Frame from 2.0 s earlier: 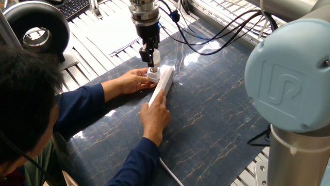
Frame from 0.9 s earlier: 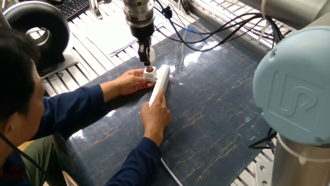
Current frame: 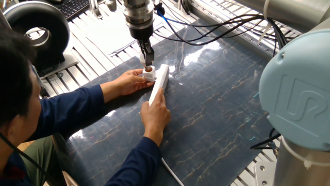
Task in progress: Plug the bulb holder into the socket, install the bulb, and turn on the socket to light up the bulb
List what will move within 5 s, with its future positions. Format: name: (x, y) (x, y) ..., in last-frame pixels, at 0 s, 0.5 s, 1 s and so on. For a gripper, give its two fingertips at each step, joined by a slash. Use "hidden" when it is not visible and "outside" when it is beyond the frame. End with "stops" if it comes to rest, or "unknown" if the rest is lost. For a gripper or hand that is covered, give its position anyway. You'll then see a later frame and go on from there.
gripper: (147, 60)/(147, 60) (149, 63)/(149, 62) (149, 62)/(149, 62) (149, 63)/(149, 62) (150, 65)/(150, 65) (150, 65)/(150, 65) (152, 65)/(152, 64) (155, 65)/(155, 64) stops

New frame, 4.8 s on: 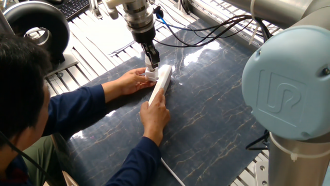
gripper: (156, 64)/(156, 64) (151, 68)/(151, 67) (150, 69)/(150, 69) (149, 69)/(149, 69) (149, 68)/(149, 68) (151, 67)/(150, 67) (149, 68)/(149, 67) (147, 69)/(147, 69) (146, 70)/(146, 69) (144, 71)/(148, 65) (139, 69)/(149, 56)

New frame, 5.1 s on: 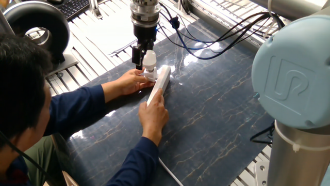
gripper: (139, 69)/(149, 55) (140, 65)/(146, 52) (138, 66)/(141, 52) (140, 67)/(137, 52) (146, 68)/(139, 54) (153, 67)/(143, 54) (154, 64)/(143, 53) (150, 62)/(146, 58) (148, 62)/(148, 62) (149, 64)/(149, 63) (150, 66)/(150, 66)

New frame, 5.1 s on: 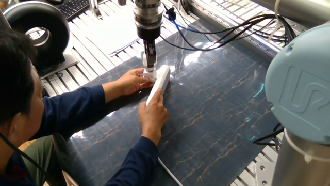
gripper: (150, 66)/(150, 66) (149, 68)/(149, 68) (147, 66)/(147, 66) (145, 65)/(145, 65) (141, 64)/(141, 63) (127, 62)/(145, 56) (129, 60)/(144, 51) (129, 56)/(139, 48) (128, 51)/(129, 51) (135, 49)/(135, 48) (136, 50)/(136, 49)

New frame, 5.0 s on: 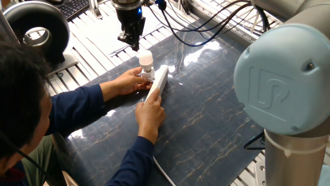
gripper: (136, 50)/(136, 49) (135, 49)/(136, 49) (136, 47)/(136, 47) (131, 50)/(141, 40) (130, 51)/(142, 37) (132, 52)/(142, 40) (133, 54)/(144, 40) (136, 59)/(146, 44) (138, 64)/(147, 50) (139, 67)/(147, 53) (139, 68)/(147, 54)

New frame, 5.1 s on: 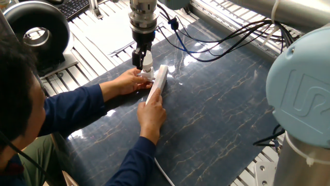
gripper: (139, 68)/(147, 54) (143, 70)/(149, 56) (144, 72)/(148, 58) (145, 73)/(148, 60) (145, 73)/(148, 61) (146, 72)/(148, 62) (149, 67)/(149, 67) (149, 69)/(149, 68) (149, 69)/(149, 68) (148, 69)/(148, 69) (146, 70)/(147, 70)

